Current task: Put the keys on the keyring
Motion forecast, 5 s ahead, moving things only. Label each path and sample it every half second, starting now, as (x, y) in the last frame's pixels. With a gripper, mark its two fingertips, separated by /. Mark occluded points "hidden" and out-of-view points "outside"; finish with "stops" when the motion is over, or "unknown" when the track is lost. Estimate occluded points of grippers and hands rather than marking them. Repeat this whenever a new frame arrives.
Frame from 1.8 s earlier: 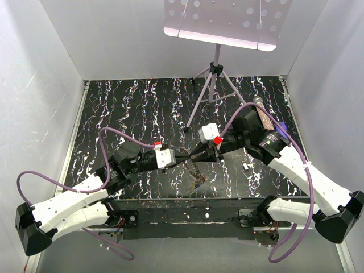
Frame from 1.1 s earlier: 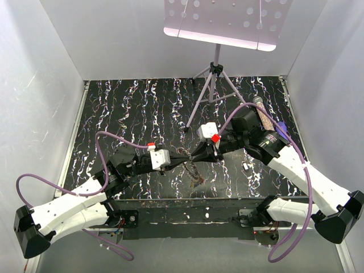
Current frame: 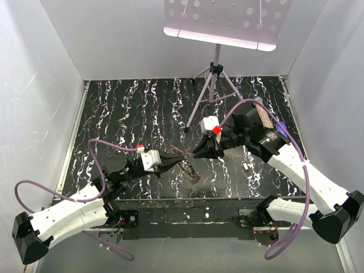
large keyring with coloured keys: (186, 164) (188, 163) (188, 162) (188, 163) (187, 164) (186, 159) (186, 159) (185, 156) stops
robot's left gripper: (184, 156)/(185, 157) (184, 154)/(185, 156) (184, 154)/(185, 155) (184, 153)/(185, 154) (175, 147)/(179, 155) (179, 152)/(182, 157) (183, 153)/(185, 156) (186, 153)/(186, 154) (184, 153)/(184, 154) (184, 155)/(184, 156) (183, 156)/(183, 157)
robot's right gripper: (192, 156)/(192, 153) (188, 156)/(187, 152) (187, 156)/(186, 153) (184, 155)/(184, 154) (184, 154)/(184, 154) (185, 151)/(185, 151) stops

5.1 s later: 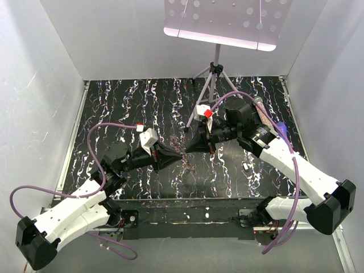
large keyring with coloured keys: (183, 156) (183, 156) (183, 157) (185, 159) (186, 162) (189, 163) stops
robot's left gripper: (182, 156)/(183, 157) (180, 157)/(181, 158) (180, 154)/(182, 160) (172, 148)/(176, 154) (176, 143)/(177, 145) (179, 148)/(179, 148) (181, 149)/(181, 149) (184, 150)/(184, 150) (186, 149)/(185, 149) stops
robot's right gripper: (185, 149)/(185, 149) (184, 151)/(184, 151) (184, 150)/(184, 150) (186, 152)/(186, 152) (188, 155)/(188, 155) stops

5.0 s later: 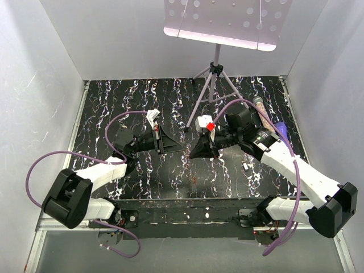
large keyring with coloured keys: (189, 164) (187, 162) (185, 163) (185, 162) (185, 162) (184, 164) (184, 167) stops
robot's left gripper: (186, 147)/(186, 147) (183, 148)/(183, 148) (184, 153)/(184, 154) (185, 157)/(185, 158) (186, 156)/(186, 157) (186, 156)/(186, 157) (184, 158)/(184, 159) stops
robot's right gripper: (188, 156)/(188, 156) (189, 158)/(189, 157) (195, 162)/(193, 155) (192, 159)/(191, 155) (188, 157)/(187, 153) (188, 157)/(187, 154) (192, 151)/(191, 146) (193, 157)/(192, 150) (188, 151)/(189, 146) (186, 149)/(188, 147) (184, 156)/(186, 154)

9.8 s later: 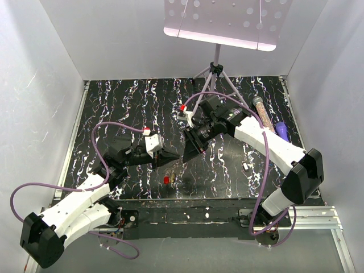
large keyring with coloured keys: (177, 168) (179, 165) (181, 163) (181, 161) (180, 160) (180, 159) (180, 159) (180, 159) (180, 160) (181, 160) (185, 161)
robot's left gripper: (179, 156)/(179, 157) (180, 155)/(180, 156) (181, 152)/(182, 152) (180, 150)/(180, 151) (179, 150)/(179, 151) (179, 149)/(179, 149) (179, 148)/(179, 149) (179, 148)/(179, 149) (179, 149)/(179, 150) (179, 149)/(179, 150) (182, 150)/(182, 151)
robot's right gripper: (183, 161)/(184, 160) (186, 152)/(186, 148) (197, 174)/(192, 161) (196, 152)/(197, 147) (192, 149)/(194, 148) (192, 148)/(193, 148) (191, 148)/(193, 148) (191, 148)/(193, 148) (192, 148)/(192, 148) (192, 149)/(192, 149) (192, 143)/(192, 143)

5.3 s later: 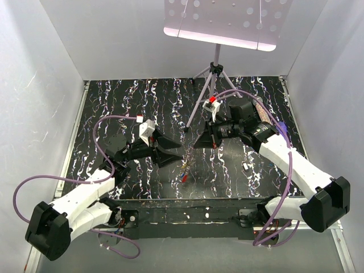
large keyring with coloured keys: (188, 162) (198, 161) (203, 160) (207, 160) (208, 159) (209, 160) (210, 160) (210, 159) (209, 160) stops
robot's left gripper: (181, 145)/(183, 156) (182, 137)/(185, 148) (196, 142)/(196, 147) (204, 146)/(205, 152) (202, 145)/(204, 150) (207, 144)/(208, 150) (211, 146)/(211, 153) (212, 146)/(212, 152) (211, 148)/(211, 153) (205, 144)/(205, 151) (205, 145)/(205, 151)
robot's right gripper: (194, 145)/(194, 145) (200, 147)/(200, 147) (207, 148)/(207, 148) (211, 148)/(211, 148) stops

